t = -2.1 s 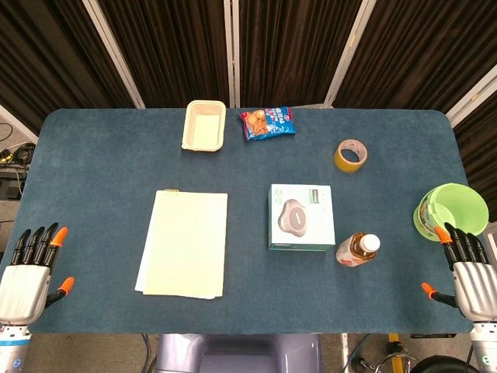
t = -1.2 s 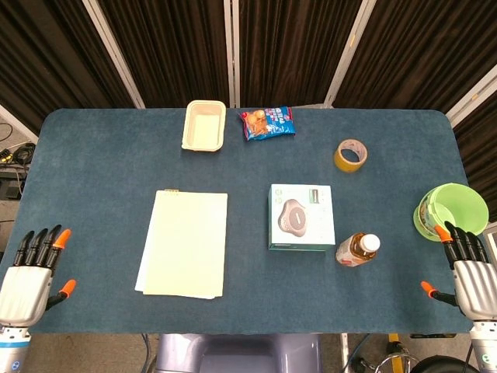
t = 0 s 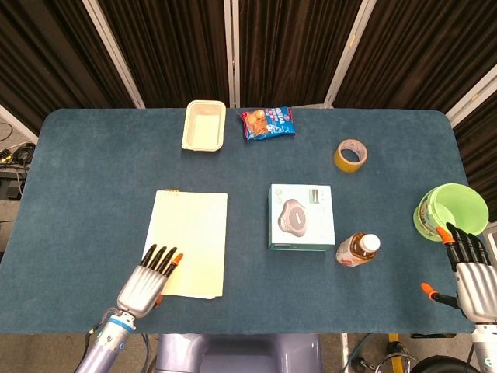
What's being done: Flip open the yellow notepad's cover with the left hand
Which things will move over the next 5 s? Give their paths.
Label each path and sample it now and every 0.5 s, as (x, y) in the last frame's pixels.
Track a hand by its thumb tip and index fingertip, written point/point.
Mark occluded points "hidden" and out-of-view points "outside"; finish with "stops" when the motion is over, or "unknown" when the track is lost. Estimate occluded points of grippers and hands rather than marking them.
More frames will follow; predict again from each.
yellow notepad: (185, 245) (185, 245) (185, 244) (186, 240) (188, 232) (190, 226) (191, 226) (190, 227) (189, 227) (187, 230) (183, 241)
left hand: (162, 296)/(181, 255) (167, 297)/(187, 257) (170, 295)/(189, 255) (171, 288)/(188, 252) (170, 280)/(188, 250) (169, 272)/(186, 243) (169, 267)/(184, 234) (166, 257)/(180, 226) (162, 243)/(173, 224) (157, 240)/(164, 228) (148, 250)/(153, 241)

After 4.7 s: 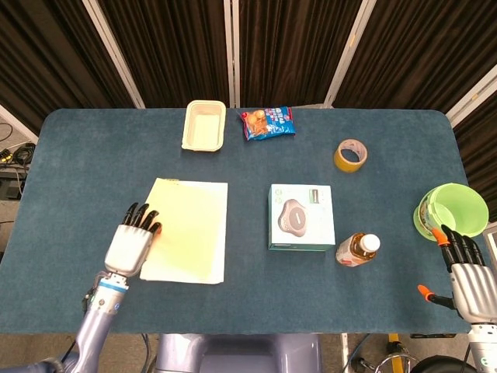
yellow notepad: (186, 232) (181, 247) (179, 262) (178, 267) (179, 257) (179, 247) (179, 240) (180, 227) (180, 223) stops
left hand: (155, 240)/(160, 230) (143, 257)/(148, 249) (135, 265)/(141, 258) (131, 251)/(138, 244) (130, 204)/(137, 197) (133, 173)/(139, 164) (139, 161)/(145, 149) (148, 159)/(156, 120) (134, 151)/(139, 105) (126, 159)/(128, 109) (112, 202)/(113, 153)

